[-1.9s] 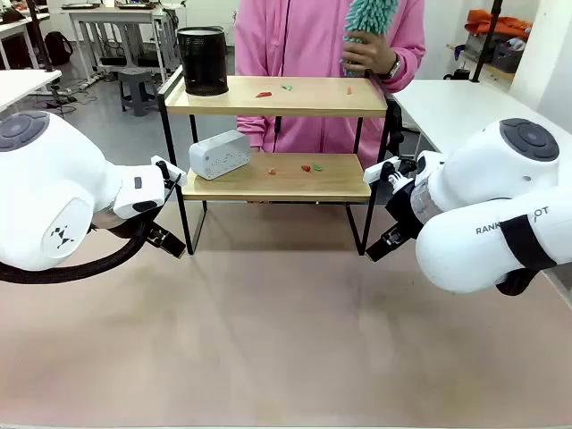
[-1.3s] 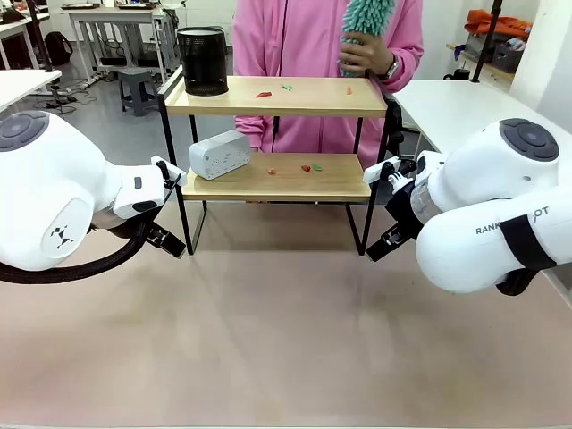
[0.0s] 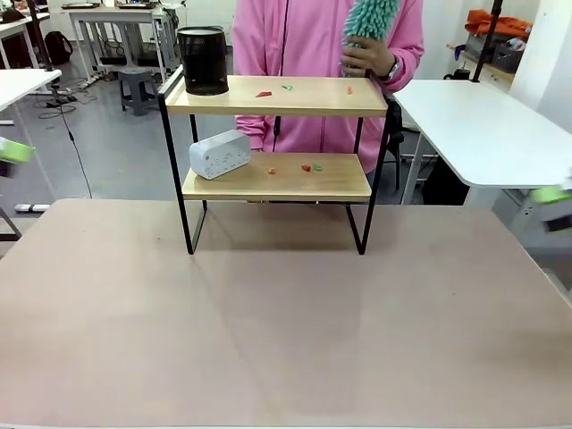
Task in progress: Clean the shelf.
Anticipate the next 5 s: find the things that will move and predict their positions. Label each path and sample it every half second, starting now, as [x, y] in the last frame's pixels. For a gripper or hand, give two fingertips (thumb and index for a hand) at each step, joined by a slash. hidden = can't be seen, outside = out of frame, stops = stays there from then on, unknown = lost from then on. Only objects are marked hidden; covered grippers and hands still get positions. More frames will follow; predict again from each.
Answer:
teal microfiber duster: [373, 11] [416, 42] [446, 94] [451, 110] [451, 109] [450, 110] [450, 111] [450, 112] [451, 114] stops
hand on the right: [363, 42]/[348, 39] [385, 68]/[369, 73] [402, 103]/[384, 114] [408, 112]/[385, 122] [408, 112]/[385, 122] [407, 112]/[384, 122] [406, 113]/[383, 122] [406, 114]/[383, 123] [406, 114]/[383, 124] stops
robot's left gripper: [36, 164]/[24, 174] outside outside outside stops
robot's right gripper: [539, 229]/[529, 201] outside outside outside outside outside [543, 143]/[552, 86] [475, 138]/[474, 88] [473, 142]/[470, 93] [466, 136]/[464, 104] [464, 124]/[464, 117]

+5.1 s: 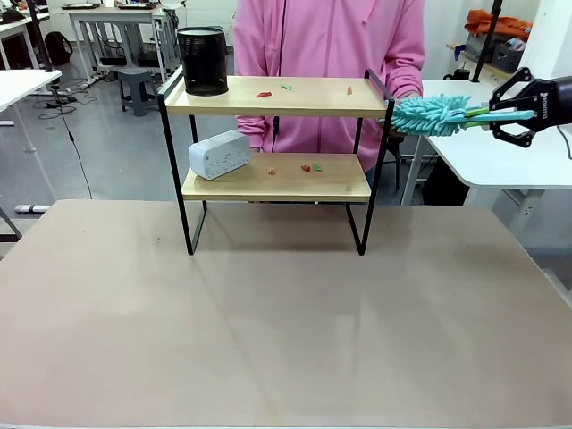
teal microfiber duster: [454, 116] [452, 129] [522, 134] [540, 183] [543, 205] [545, 203] [547, 200] [547, 196] [544, 60] [534, 30] [472, 44]
black mesh pen holder: [204, 61] [204, 61] [204, 61] [204, 61] [216, 52] [236, 38] [261, 25] [307, 18] [305, 20] [303, 29] [304, 30]
hand on the left: outside outside outside outside outside outside [278, 27]/[244, 6] [299, 10]/[306, 3] [291, 11]/[307, 7] [289, 19]/[306, 16] [290, 21]/[308, 19]
hand on the right: [407, 119]/[384, 128] [416, 172]/[394, 172] [369, 181]/[370, 194] outside outside outside [372, 192]/[377, 205] [364, 188]/[367, 203] [361, 186]/[365, 202] stops
robot's right gripper: [464, 124]/[464, 118] [466, 132]/[465, 126] [555, 147]/[552, 141] outside outside outside outside outside outside outside [521, 74]/[515, 75]

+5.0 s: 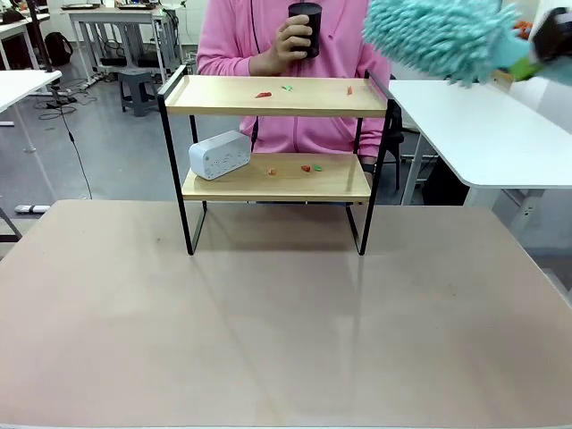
teal microfiber duster: [472, 44] [425, 53] [407, 62] [392, 81] [367, 80] [333, 104] [298, 128] [360, 148] [445, 167] [530, 186] [546, 198]
black mesh pen holder: [304, 30] [309, 30] [319, 33] [326, 35] [328, 35] [328, 35] [329, 35] [318, 30] [304, 25] [290, 19] [258, 33]
red paper scrap: [264, 95] [264, 95] [264, 95] [264, 95] [264, 95] [209, 188] [155, 282] [144, 300] stops
green paper scrap: [287, 88] [287, 88] [287, 88] [287, 88] [287, 88] [256, 179] [225, 270] [221, 299] [223, 311] [225, 324] [225, 326]
orange paper scrap: [349, 90] [349, 90] [349, 90] hidden hidden hidden [218, 279] [217, 278] stops
hand on the left: [290, 21]/[308, 19] [295, 22]/[313, 21] [305, 26]/[323, 25] [312, 28]/[330, 27] [313, 28]/[331, 27] [314, 28]/[332, 27] [314, 28]/[332, 27] [303, 21]/[320, 20] [289, 13]/[304, 12] [275, 5]/[288, 3] [266, 50]/[256, 50]
robot's right gripper: [521, 74]/[515, 75] [457, 77]/[450, 78] [435, 87]/[428, 87] [419, 105]/[413, 105] [394, 105]/[387, 105] [362, 119]/[356, 119] [360, 152]/[358, 152] [404, 158]/[404, 157] [504, 107]/[506, 103] outside outside

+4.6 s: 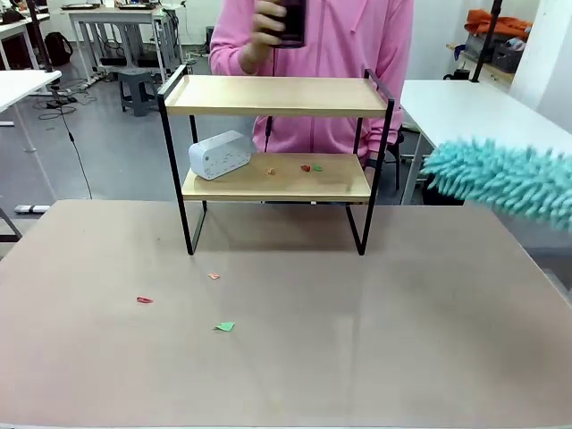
teal microfiber duster: [547, 189] [546, 200] [545, 211] [545, 213] [545, 213] [538, 197] [478, 207] [458, 203] [416, 181] [387, 167] [373, 165]
black mesh pen holder: [287, 18] [251, 37] [215, 57] [208, 61] stops
white power strip: [220, 155] [220, 155] [220, 155] hidden [286, 11] [290, 16] [293, 18] [299, 16] [317, 10] [326, 8] [327, 7]
hand on the left: [273, 4]/[285, 2] [264, 61]/[249, 62] [256, 119]/[214, 122] [241, 104]/[211, 116] [265, 30]/[283, 30] [276, 20]/[303, 21] [279, 22]/[306, 24] [285, 17]/[313, 19] [303, 11]/[332, 12] [313, 7]/[341, 8] [315, 5]/[342, 7]
hand on the right: [365, 183]/[368, 201] [365, 184]/[369, 202] [366, 185]/[371, 203] [366, 185]/[369, 203] [362, 185]/[365, 203] [362, 187]/[366, 203] outside outside outside outside [379, 194]/[386, 208]
robot's right gripper: outside outside outside outside outside outside [523, 245]/[520, 244] [510, 241]/[506, 240] [440, 207]/[435, 206] [407, 197]/[401, 195] [390, 193]/[385, 192]

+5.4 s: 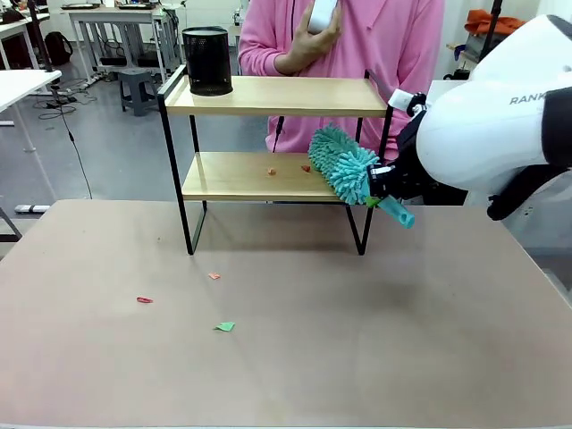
teal microfiber duster: [358, 176] [323, 176] [303, 215] [298, 234] [353, 212] [528, 141] [564, 135] [555, 160] [563, 155] [563, 119] [563, 33]
white power strip: [324, 6] [325, 5] [328, 4] [330, 4] [331, 4] [331, 4] [330, 4] [325, 8] [284, 65] [233, 139] [224, 152]
orange paper scrap: [272, 171] [262, 173] [221, 227] [197, 260] stops
red paper scrap: [306, 168] [273, 174] hidden hidden [232, 257] stops
green paper scrap: [317, 167] hidden hidden [229, 279] stops
hand on the left: [311, 5]/[340, 5] [313, 4]/[341, 6] [316, 2]/[343, 6] [318, 2]/[345, 5] [319, 2]/[346, 5] [319, 2]/[347, 6] [318, 3]/[346, 6] [310, 6]/[339, 12] [276, 60]/[283, 66] [250, 125]/[222, 122] [253, 138]/[223, 125]
robot's right gripper: [375, 204]/[369, 203] [343, 204]/[338, 204] [327, 227]/[323, 228] [370, 253]/[370, 254] [419, 244]/[421, 244] outside outside outside outside outside outside

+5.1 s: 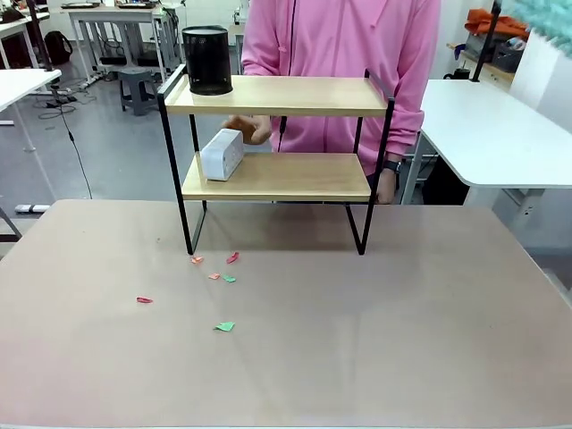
teal microfiber duster: [563, 16] [532, 80] [499, 124] [427, 164] [385, 197] [386, 209] [387, 216] [388, 219] [388, 222] [386, 229] [382, 235]
hand on the left: [254, 140]/[223, 125] [275, 183]/[272, 202] [282, 184]/[278, 203] outside outside outside outside outside outside outside outside
robot's left gripper: outside outside/[24, 148] outside/[39, 155] [43, 95]/[103, 162] [139, 142]/[171, 200] [201, 216]/[217, 260] [206, 266]/[223, 300] [235, 265]/[241, 274] [241, 283]/[243, 286] [240, 281]/[244, 286] [234, 292]/[237, 296]
robot's right gripper: outside outside outside [535, 182]/[544, 179] [491, 196]/[499, 193] [490, 205]/[498, 202] [493, 206]/[501, 203] [494, 207]/[502, 204] [498, 210]/[505, 207] [492, 210]/[518, 198] [462, 177]/[488, 154]

